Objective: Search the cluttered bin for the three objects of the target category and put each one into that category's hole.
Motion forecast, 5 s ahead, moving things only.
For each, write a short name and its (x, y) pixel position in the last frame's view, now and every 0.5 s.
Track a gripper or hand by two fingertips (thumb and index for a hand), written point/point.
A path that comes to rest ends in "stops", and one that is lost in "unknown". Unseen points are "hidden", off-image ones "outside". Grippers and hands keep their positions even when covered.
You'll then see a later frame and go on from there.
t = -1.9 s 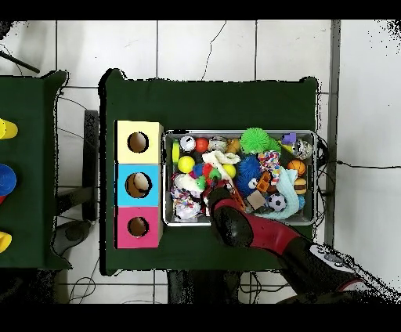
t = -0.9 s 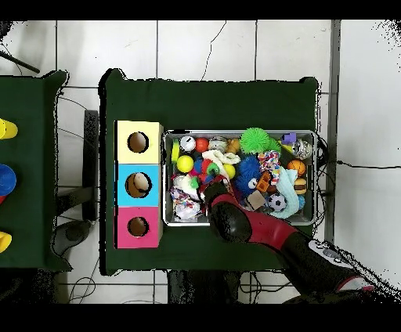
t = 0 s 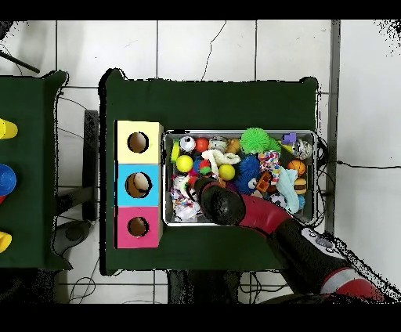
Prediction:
green spiky ball: (255, 141) (255, 141) (255, 141) (255, 141) (255, 141) (256, 141) (261, 143) (264, 143) (262, 144) (259, 145) (258, 145)
gripper: (191, 182)/(201, 175) (190, 187)/(199, 179) (204, 182)/(212, 174) (214, 167)/(223, 159) (218, 157)/(228, 150) (231, 147)/(242, 142) (248, 149)/(259, 147) (251, 150)/(262, 148) (248, 149)/(259, 149) (242, 151)/(253, 152) (242, 150)/(253, 152)

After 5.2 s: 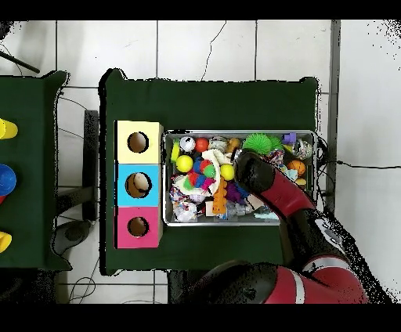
brown plush toy: (234, 146) (232, 145) (232, 144) (233, 144) (234, 145) (234, 145) (234, 145) (232, 146) (235, 153) (246, 165) (247, 180)
gripper: (242, 150)/(253, 152) (233, 147)/(244, 150) (228, 145)/(239, 148) (231, 147)/(242, 151) (232, 148)/(242, 151) (233, 148)/(241, 150) (236, 148)/(237, 148) (233, 148)/(234, 148) (235, 157)/(236, 157) (247, 166)/(248, 166) (244, 177)/(245, 177)

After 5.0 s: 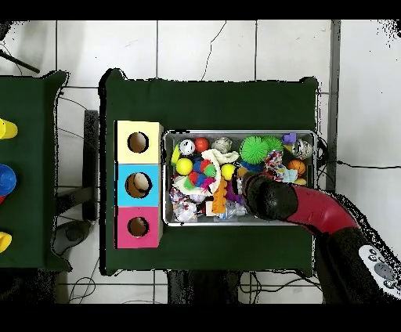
brown plush toy: (247, 180) (230, 182) (215, 187) (211, 189) (212, 191) (211, 193) hidden hidden hidden hidden hidden
gripper: (244, 177)/(245, 177) (231, 183)/(231, 183) (217, 189)/(218, 189) (212, 191)/(212, 190) (214, 195)/(214, 194) (210, 200)/(210, 200) (204, 205)/(205, 204) (197, 205)/(198, 205) (186, 203)/(186, 203) (180, 204)/(180, 203) (170, 213)/(170, 212)

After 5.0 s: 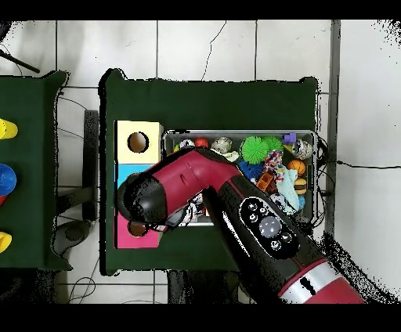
gripper: (170, 213)/(170, 212) (157, 220)/(157, 219) (145, 225)/(145, 224) (142, 221)/(143, 220) (142, 220)/(142, 220) (146, 223)/(146, 222) (147, 229)/(147, 229) (144, 231)/(144, 231) (143, 232)/(143, 231) (142, 229)/(143, 228) (141, 236)/(145, 224)

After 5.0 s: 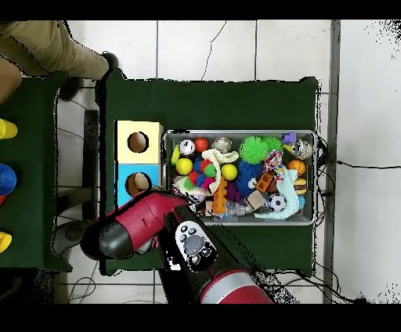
human hand: outside outside outside outside outside outside outside outside (5, 202)/(11, 209) (10, 186)/(20, 193) (12, 186)/(23, 192)
gripper: (141, 236)/(145, 224) (141, 237)/(146, 224) (139, 233)/(144, 221) (140, 232)/(147, 220) (140, 232)/(148, 220) (138, 230)/(145, 218) (133, 229)/(140, 217) (131, 229)/(138, 217) (133, 231)/(140, 219) (140, 236)/(147, 225) (142, 233)/(150, 221)

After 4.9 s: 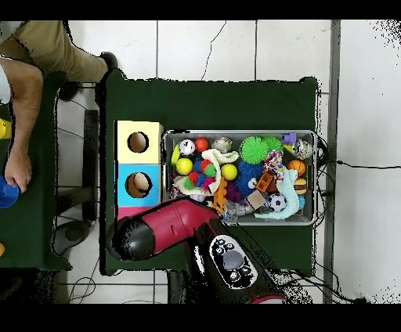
human hand: (11, 184)/(22, 192) (14, 191)/(28, 193) (4, 207)/(15, 212) (1, 201)/(5, 208) (1, 149)/(7, 154) outside outside outside outside outside outside
gripper: (142, 233)/(149, 221) (142, 232)/(150, 221) (142, 236)/(150, 224) (144, 241)/(153, 229) (147, 237)/(153, 229) (148, 234)/(148, 234) (143, 236)/(143, 236) (141, 240)/(141, 240) (138, 238)/(138, 238) stops

